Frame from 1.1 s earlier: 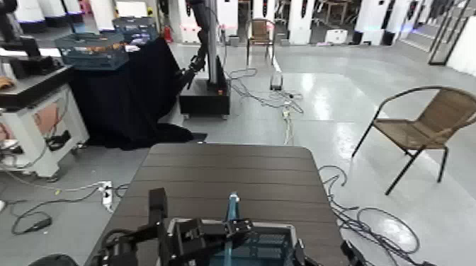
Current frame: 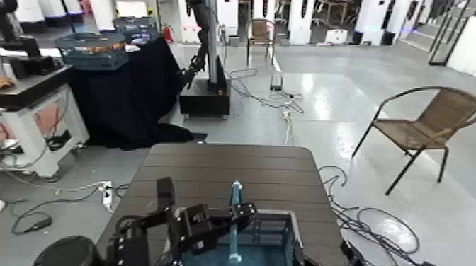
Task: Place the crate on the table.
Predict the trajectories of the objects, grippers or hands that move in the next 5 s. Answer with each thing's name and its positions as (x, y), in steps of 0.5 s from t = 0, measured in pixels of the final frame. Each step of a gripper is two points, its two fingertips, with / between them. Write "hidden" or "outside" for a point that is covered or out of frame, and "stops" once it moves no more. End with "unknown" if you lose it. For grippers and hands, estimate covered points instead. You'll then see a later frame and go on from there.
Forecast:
blue crate with handle: (235, 251) (238, 239) (237, 230) (239, 224) stops
robot's left gripper: (253, 213)/(253, 211) (258, 197)/(258, 196) (257, 187)/(257, 186) (255, 180)/(256, 179) (254, 180)/(254, 179) (248, 185)/(250, 174) (234, 191)/(240, 172) (217, 177)/(228, 168) (180, 176)/(204, 176) (140, 207)/(176, 209) (125, 233)/(168, 236)
robot's right gripper: (299, 249)/(345, 248) (297, 248)/(343, 247) (294, 247)/(340, 245) (292, 245)/(338, 243) (291, 244)/(336, 242) (291, 244)/(336, 241) (292, 243)/(337, 241) (294, 245)/(340, 243) (296, 246)/(342, 244) (299, 246)/(345, 245) (300, 246)/(346, 246)

